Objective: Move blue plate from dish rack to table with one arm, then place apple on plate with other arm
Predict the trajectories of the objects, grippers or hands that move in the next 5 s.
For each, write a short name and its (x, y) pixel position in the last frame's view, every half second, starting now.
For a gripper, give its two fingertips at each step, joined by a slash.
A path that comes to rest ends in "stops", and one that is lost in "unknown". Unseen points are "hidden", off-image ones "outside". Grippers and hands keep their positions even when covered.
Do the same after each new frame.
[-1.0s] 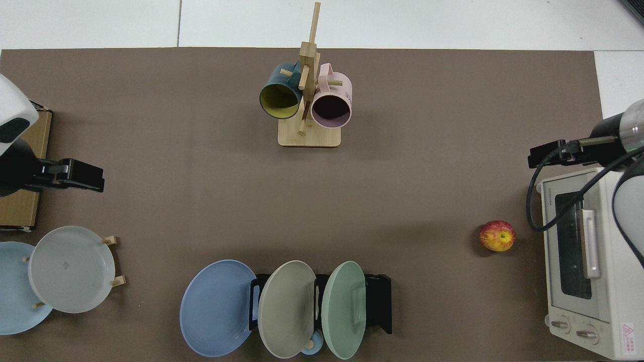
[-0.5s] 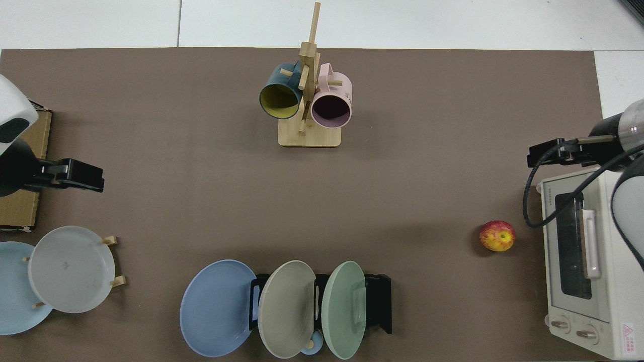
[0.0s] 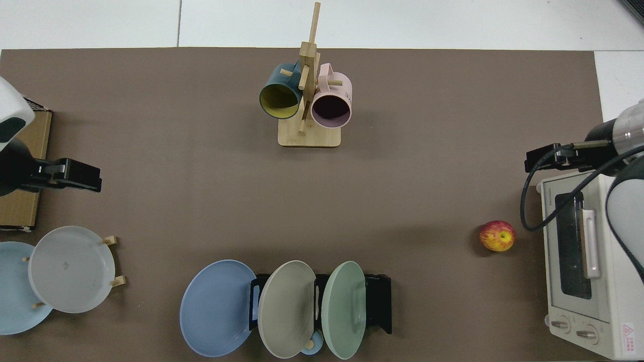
blue plate: (218, 308) (218, 308) (218, 308) (218, 308) (218, 308) (218, 308) (217, 305) (204, 291) (177, 259) (168, 217) (183, 190)
red-yellow apple: (497, 236) (497, 236) (497, 236) (497, 236) (497, 236) (497, 236) (497, 236) (501, 233) (520, 219) (542, 205) (556, 198)
robot's left gripper: (97, 186)/(39, 187) (96, 191)/(38, 192) (111, 211)/(54, 211) (164, 257)/(112, 251) (205, 294)/(161, 285) (210, 306)/(170, 298) (197, 300)/(190, 298) (174, 286)/(169, 285) (140, 262)/(135, 262) (127, 211)/(122, 211) (140, 184)/(135, 185)
robot's right gripper: (580, 166)/(530, 167) (571, 189)/(523, 189) (552, 212)/(508, 212) (537, 225)/(497, 226) (532, 233)/(494, 233) (524, 236)/(487, 236) (512, 237)/(483, 237) (512, 235)/(482, 236) (533, 220)/(499, 221) (560, 205)/(522, 206) (573, 197)/(533, 198)

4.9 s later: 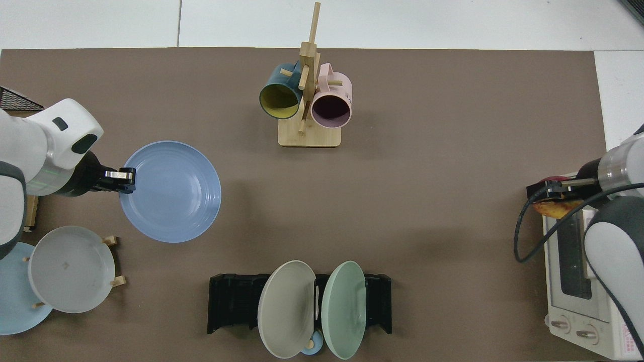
blue plate: (170, 191) (236, 186) (274, 197) (299, 206) stops
red-yellow apple: (556, 198) (553, 197) (541, 199) (529, 202) (497, 205) (420, 215) hidden (293, 212) (290, 211) (292, 203) (283, 204)
robot's left gripper: (133, 188)/(128, 188) (203, 183)/(199, 184) (246, 197)/(243, 198) (271, 204)/(266, 204) (271, 191)/(238, 193) (164, 175)/(114, 171) (132, 178)/(76, 170) (121, 184)/(64, 177) stops
robot's right gripper: (574, 197)/(533, 199) (572, 197)/(531, 199) (557, 198)/(518, 201) (551, 200)/(512, 204) (516, 204)/(476, 208) (422, 218)/(383, 219) (357, 218)/(321, 214) (317, 215)/(285, 209) (315, 217)/(285, 210) (319, 219)/(283, 210) (373, 187)/(330, 178)

